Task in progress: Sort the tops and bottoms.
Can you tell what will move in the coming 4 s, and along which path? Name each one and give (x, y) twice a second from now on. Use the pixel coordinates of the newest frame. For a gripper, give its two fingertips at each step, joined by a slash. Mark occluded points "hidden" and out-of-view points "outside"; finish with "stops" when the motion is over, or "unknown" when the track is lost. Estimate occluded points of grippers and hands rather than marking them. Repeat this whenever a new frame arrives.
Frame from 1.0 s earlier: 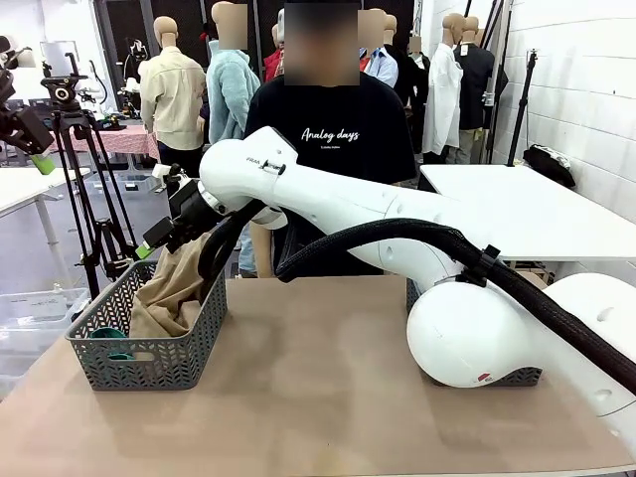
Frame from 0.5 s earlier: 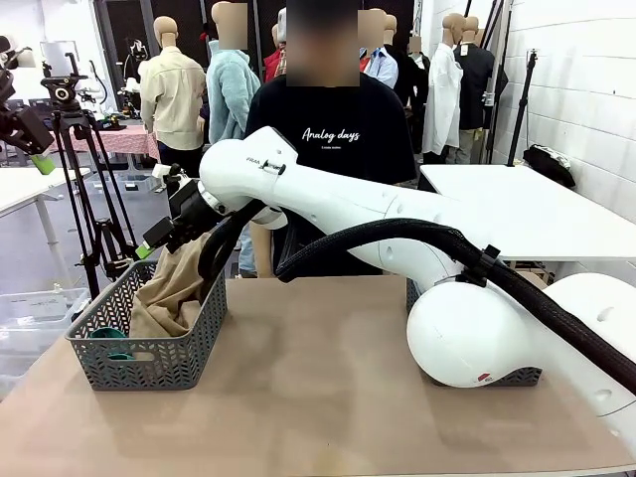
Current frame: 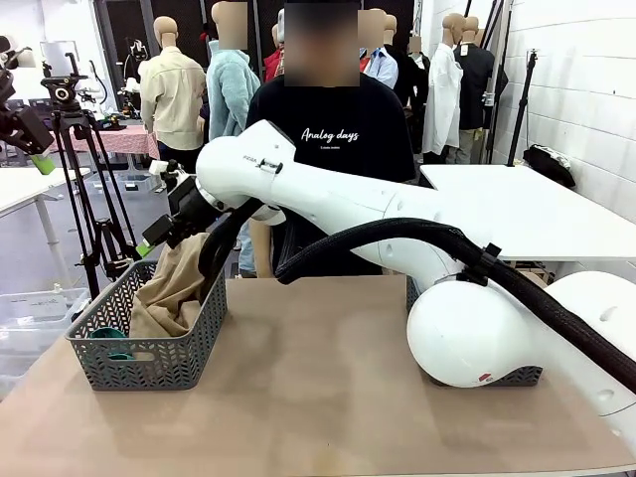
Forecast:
robot's right gripper: (168, 246)/(140, 251) (188, 178)/(155, 185) (223, 135)/(183, 135) (244, 102)/(197, 95) (270, 52)/(221, 36) (294, 5)/outside outside stops

